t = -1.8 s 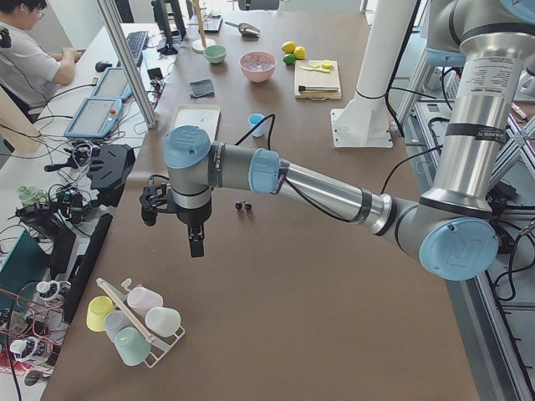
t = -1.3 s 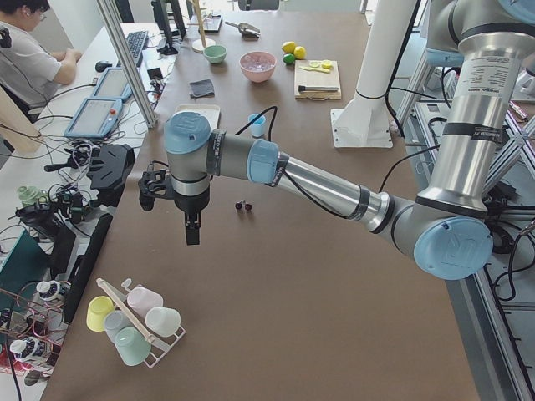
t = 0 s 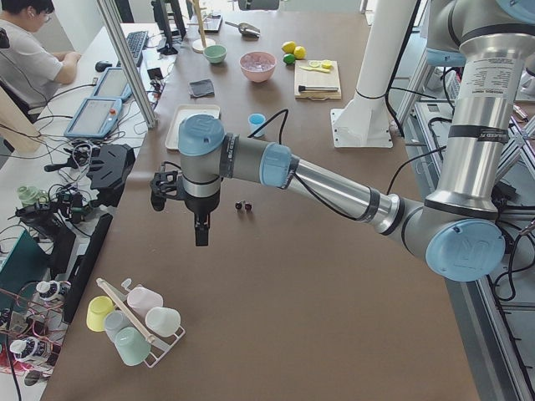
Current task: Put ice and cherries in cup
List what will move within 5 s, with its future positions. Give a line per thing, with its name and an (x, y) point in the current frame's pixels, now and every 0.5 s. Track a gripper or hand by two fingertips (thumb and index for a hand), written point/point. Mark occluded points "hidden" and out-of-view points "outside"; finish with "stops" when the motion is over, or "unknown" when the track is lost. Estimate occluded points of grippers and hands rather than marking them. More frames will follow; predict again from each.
robot's left gripper: (204, 245)/(205, 216) (207, 258)/(209, 228) (202, 255)/(203, 225) (204, 257)/(204, 227) (203, 258)/(203, 227) (202, 257)/(203, 226) (205, 260)/(206, 229) stops
robot's right gripper: (248, 9)/(246, 2) (248, 27)/(246, 21) (253, 52)/(253, 44) (255, 65)/(257, 56) (254, 65)/(257, 56) (256, 69)/(260, 60) (257, 70)/(260, 61) (255, 72)/(259, 63) (256, 72)/(258, 68) (255, 69)/(257, 64) (251, 59)/(253, 55)

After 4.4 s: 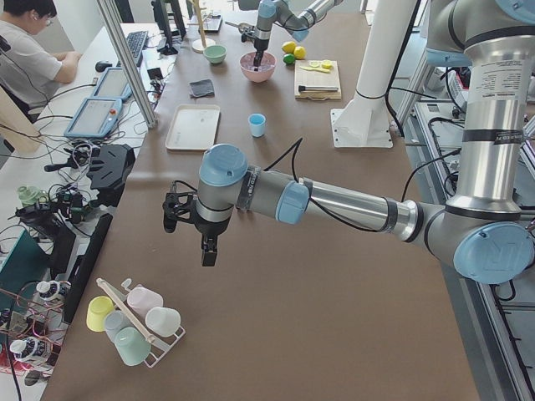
clear ice cube: (256, 68) (252, 64) (248, 61) (248, 66) (252, 80) (257, 94) hidden hidden hidden hidden hidden
person's hand: (74, 53)/(80, 56) (74, 54)/(81, 56) (74, 54)/(81, 56) (70, 51)/(76, 52) (62, 45)/(64, 43) (53, 39)/(53, 35) (50, 37)/(49, 32) stops
robot's right gripper: (256, 70)/(258, 66) (253, 61)/(255, 58) (247, 58)/(249, 55) (245, 66)/(246, 63) (249, 79)/(249, 76) (253, 96)/(252, 93) (253, 110)/(253, 107) (254, 116)/(253, 113) (256, 116)/(254, 110) (250, 98)/(249, 93) (248, 68)/(246, 63)

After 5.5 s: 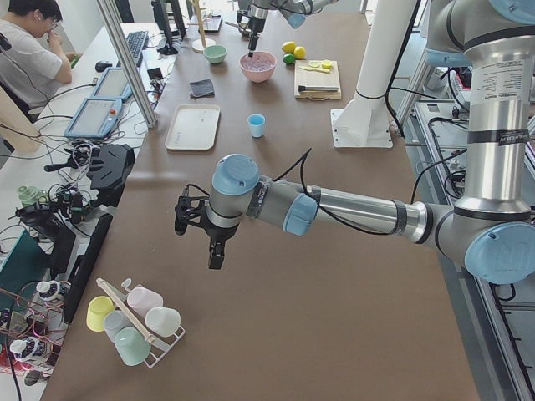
clear ice cube: (254, 68) (254, 68) (254, 68) (254, 68) (254, 68) (254, 68) (253, 64) (252, 60) (251, 62) (250, 77) (250, 90)
person's hand: (51, 37)/(49, 32) (55, 39)/(57, 36) (59, 41)/(64, 41) (59, 41)/(64, 41) (53, 39)/(56, 37) (48, 37)/(48, 32) (58, 43)/(60, 41) (68, 50)/(73, 50) (75, 54)/(81, 56) stops
robot's right gripper: (250, 56)/(249, 49) (253, 57)/(253, 47) (255, 63)/(255, 53) (254, 69)/(254, 59) (254, 71)/(254, 61) (253, 71)/(253, 65) (253, 69)/(253, 66) (251, 64)/(252, 61) (248, 59)/(248, 56) (244, 72)/(243, 69) (247, 91)/(247, 89)

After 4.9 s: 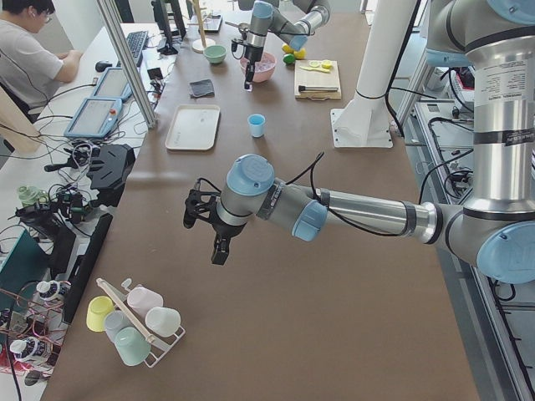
clear ice cube: (249, 89) (254, 100) hidden hidden hidden hidden hidden hidden hidden hidden hidden
person's hand: (75, 52)/(82, 54) (78, 50)/(86, 48) (80, 46)/(87, 44) (81, 41)/(88, 40) (83, 39)/(90, 37) (85, 39)/(92, 38) stops
robot's left gripper: (215, 259)/(220, 229) (216, 259)/(221, 229) (216, 259)/(221, 229) (213, 256)/(218, 226) (193, 227)/(202, 200) (194, 187)/(201, 163) (209, 179)/(217, 158) (222, 191)/(230, 174) (225, 206)/(234, 190) (229, 209)/(237, 195) (234, 212)/(242, 199)
robot's right gripper: (246, 89)/(246, 87) (251, 102)/(250, 100) (252, 115)/(251, 113) (253, 117)/(252, 112) (244, 91)/(243, 85) (235, 55)/(234, 50) (239, 35)/(237, 31) (239, 33)/(237, 28) (238, 28)/(237, 23) (237, 25)/(236, 20) (236, 22)/(235, 17)

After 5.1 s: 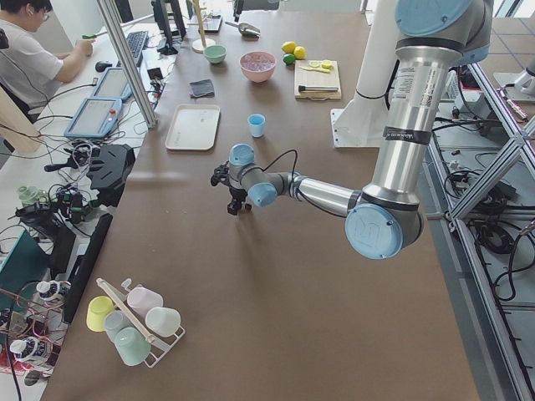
pair of dark red cherries: (243, 206) (240, 197) (237, 188) (238, 172) (244, 149) (250, 126) (253, 118) (255, 119) (257, 122) hidden hidden
robot's left gripper: (235, 213)/(243, 200) (237, 209)/(242, 202) (237, 199)/(240, 194) (230, 158)/(233, 153) (233, 124)/(236, 119) (246, 117)/(248, 112) (250, 112)/(252, 107) (252, 114)/(255, 109) (245, 116)/(253, 101) (227, 131)/(235, 114) (212, 161)/(220, 142)

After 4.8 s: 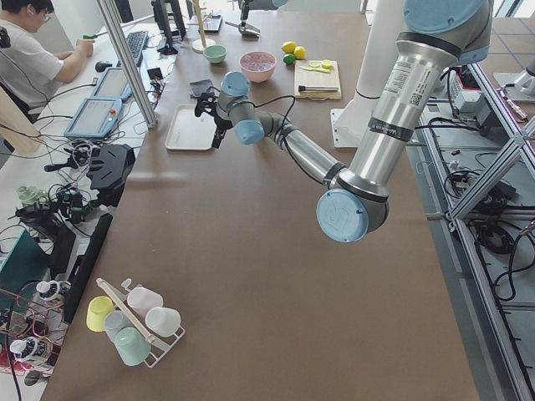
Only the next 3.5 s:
robot's left gripper: (216, 146)/(224, 128) (206, 185)/(216, 164) (202, 226)/(210, 202) (201, 242)/(206, 215) (203, 260)/(206, 231) (198, 258)/(200, 229) (195, 253)/(196, 225) (192, 248)/(194, 220)
robot's right gripper: (243, 26)/(242, 20) (243, 15)/(242, 7) (250, 13)/(249, 5) (254, 14)/(254, 6) (249, 12)/(249, 4) (243, 10)/(243, 1) stops

